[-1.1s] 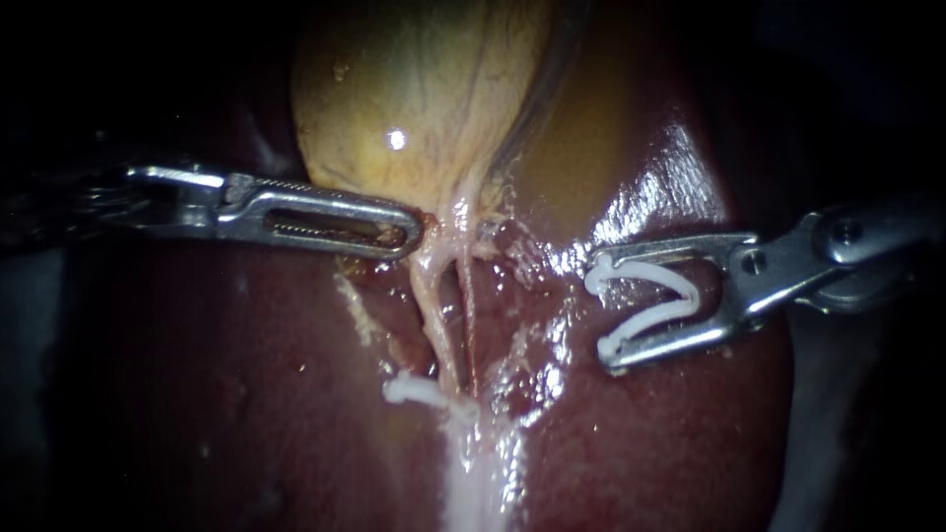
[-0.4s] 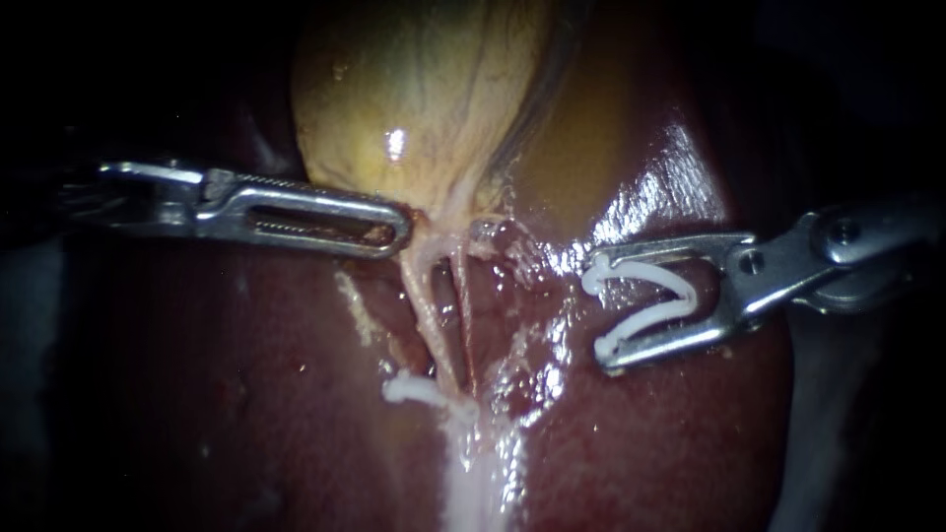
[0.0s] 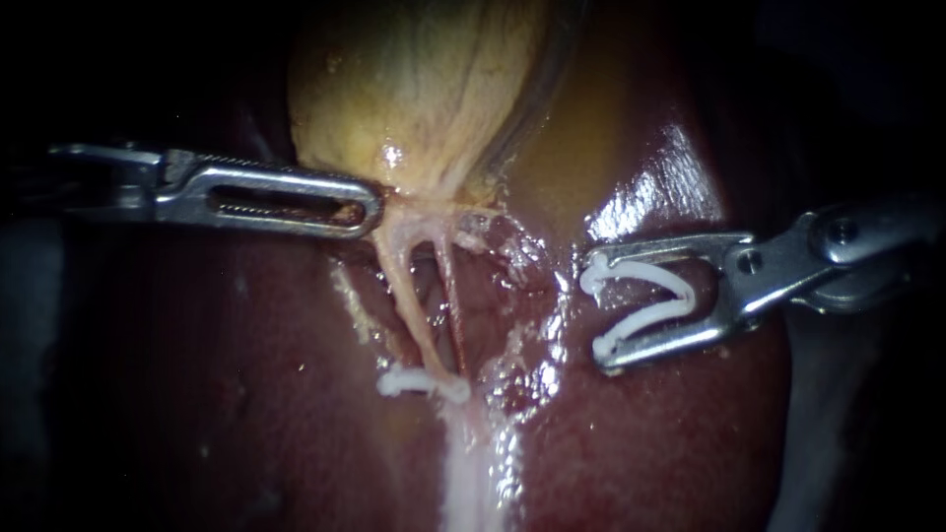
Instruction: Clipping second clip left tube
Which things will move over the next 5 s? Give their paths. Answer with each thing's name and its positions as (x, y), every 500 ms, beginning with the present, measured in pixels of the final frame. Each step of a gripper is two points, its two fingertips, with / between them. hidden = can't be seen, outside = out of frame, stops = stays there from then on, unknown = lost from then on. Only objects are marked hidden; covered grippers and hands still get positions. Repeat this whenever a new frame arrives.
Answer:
white surgical clip: (639, 307) (625, 310) (581, 317) (529, 326) (477, 334) (450, 355) (427, 373) (423, 378) (420, 383) stops
right gripper: (585, 256)/(602, 366) (572, 259)/(586, 373) (531, 267)/(540, 378) (484, 276)/(486, 382) (436, 285)/(433, 387) (410, 309)/(408, 408) (388, 330)/(387, 425) (383, 338)/(381, 429) (378, 347)/(375, 434) (376, 351)/(372, 433) (371, 361)/(369, 419)

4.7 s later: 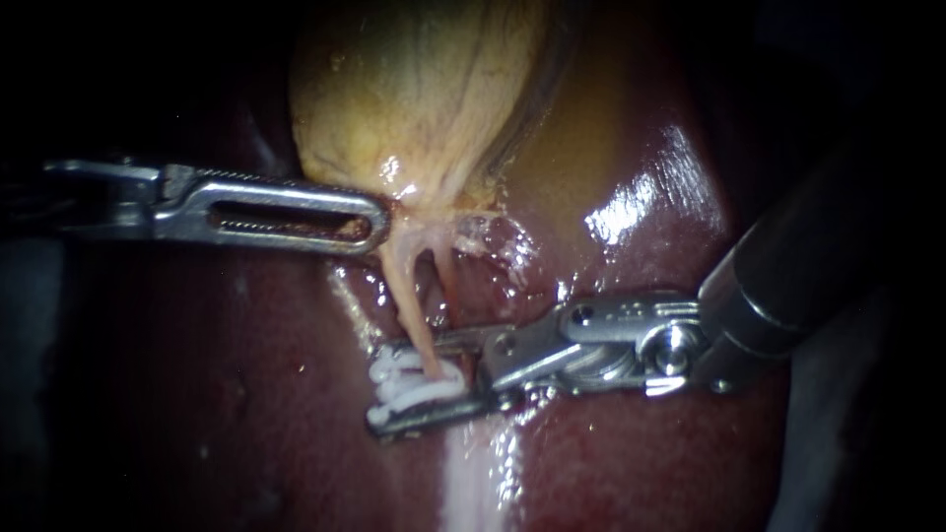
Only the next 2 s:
right gripper: (374, 353)/(371, 430) (370, 366)/(367, 411) (364, 374)/(359, 393) (370, 374)/(365, 393) (372, 372)/(368, 392)

